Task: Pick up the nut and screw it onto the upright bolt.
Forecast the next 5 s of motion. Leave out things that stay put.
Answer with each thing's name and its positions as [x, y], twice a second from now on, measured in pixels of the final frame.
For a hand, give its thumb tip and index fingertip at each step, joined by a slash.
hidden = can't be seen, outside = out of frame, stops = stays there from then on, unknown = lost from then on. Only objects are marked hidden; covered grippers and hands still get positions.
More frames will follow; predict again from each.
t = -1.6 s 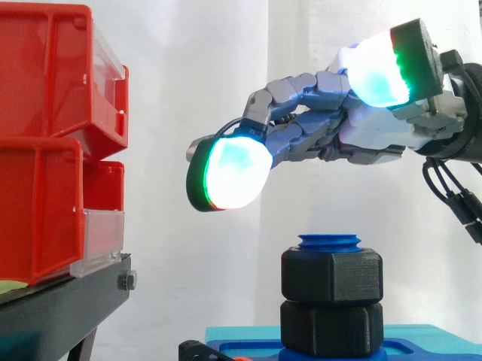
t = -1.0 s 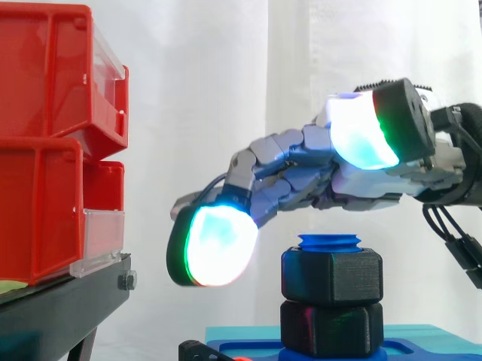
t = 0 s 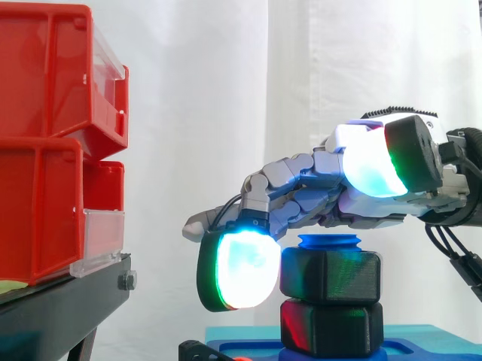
black hex nut: [331, 276] [338, 275] [342, 275] [337, 277] [331, 279] [331, 279] [331, 279] [332, 279] stops
robot hand with glowing fingertips: [350, 165]/[246, 302] [353, 175]/[257, 299] [360, 187]/[269, 298] [365, 198]/[288, 299] [365, 190]/[301, 288] [361, 132]/[272, 231] [358, 118]/[252, 232] [359, 149]/[247, 288] [364, 149]/[247, 294] [365, 157]/[258, 296] [364, 170]/[276, 296]

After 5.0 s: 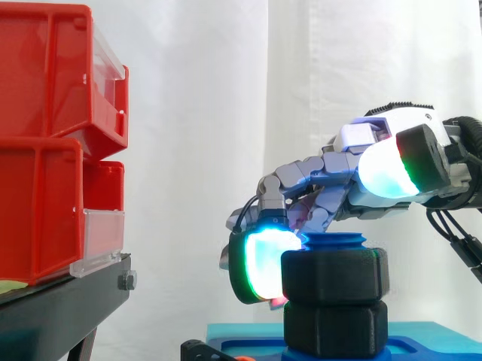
robot hand with glowing fingertips: [364, 170]/[276, 296] [366, 169]/[293, 296] [367, 166]/[312, 296] [365, 136]/[326, 255] [361, 119]/[314, 231] [357, 129]/[268, 246] [354, 139]/[221, 262] [357, 147]/[234, 275] [361, 154]/[247, 287] [363, 161]/[261, 285] [364, 167]/[274, 283]

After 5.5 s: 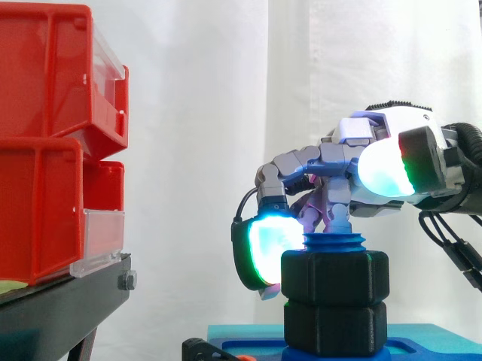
robot hand with glowing fingertips: [363, 168]/[282, 281] [364, 165]/[298, 267] [360, 126]/[255, 226] [354, 147]/[224, 269] [365, 147]/[228, 286] [366, 148]/[233, 288] [365, 150]/[244, 288] [364, 155]/[256, 287] [366, 164]/[260, 285] [367, 167]/[264, 288] [366, 165]/[257, 292]

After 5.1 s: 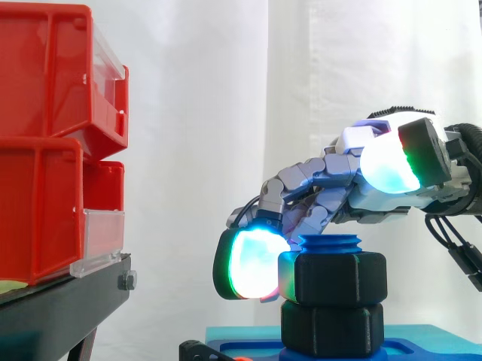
robot hand with glowing fingertips: [366, 164]/[255, 293] [377, 188]/[261, 313] [380, 196]/[271, 312] [380, 199]/[275, 311] [404, 238]/[276, 313] [405, 230]/[279, 310] [404, 213]/[279, 297] [397, 163]/[269, 248] [431, 98]/[311, 175] [473, 63]/[373, 138] [458, 49]/[373, 134]

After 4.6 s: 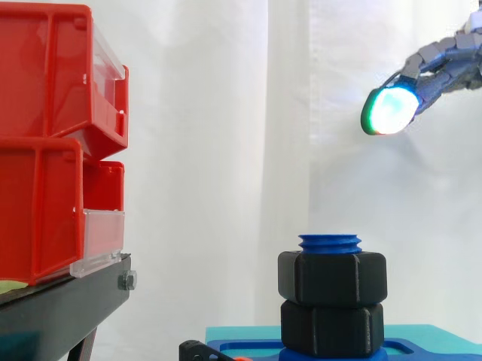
robot hand with glowing fingertips: [480, 56]/[385, 130] [452, 47]/[371, 135] [454, 41]/[370, 135] [453, 49]/[371, 143] [451, 57]/[372, 150] [450, 60]/[372, 153] [450, 60]/[373, 153] [448, 64]/[374, 153] stops

